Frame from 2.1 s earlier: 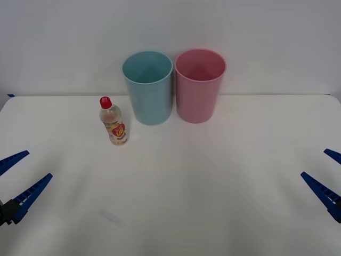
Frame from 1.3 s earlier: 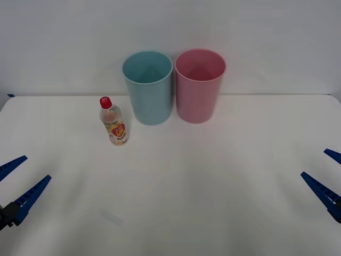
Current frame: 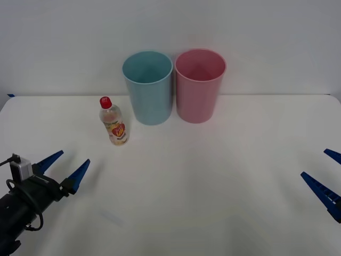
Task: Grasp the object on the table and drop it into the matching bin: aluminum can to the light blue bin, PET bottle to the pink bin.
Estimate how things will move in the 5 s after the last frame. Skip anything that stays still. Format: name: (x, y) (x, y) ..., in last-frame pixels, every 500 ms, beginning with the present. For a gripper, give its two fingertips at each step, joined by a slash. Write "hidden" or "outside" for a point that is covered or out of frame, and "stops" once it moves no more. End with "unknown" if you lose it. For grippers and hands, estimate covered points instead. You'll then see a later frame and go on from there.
PET bottle with red cap: (114, 123) (114, 123) (114, 123) (114, 123) (114, 123) (111, 122) (103, 120) (96, 118) (80, 108) (60, 85) (66, 48)
robot's left gripper: (88, 161)/(63, 152) (103, 151)/(79, 143) (116, 141)/(91, 135) (123, 133)/(99, 126) (130, 125)/(106, 119) (131, 123)/(111, 118) (125, 121)/(119, 119) (112, 119)/(107, 118) (91, 112)/(85, 111) (76, 86)/(70, 85) (80, 44)/(74, 44)

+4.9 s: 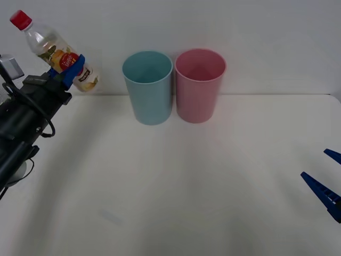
PET bottle with red cap: (59, 55) (88, 27) (131, 13) (175, 9) (198, 8) (205, 11) (195, 94) (198, 95) (199, 95) stops
robot's left gripper: (78, 55)/(72, 55) (105, 29)/(99, 29) (148, 18)/(142, 18) (188, 16)/(182, 14) (213, 16)/(206, 14) (219, 17)/(203, 13) (216, 19)/(187, 13) (185, 29)/(158, 23) (139, 48)/(116, 40) (91, 74)/(69, 61) (56, 112)/(32, 94)

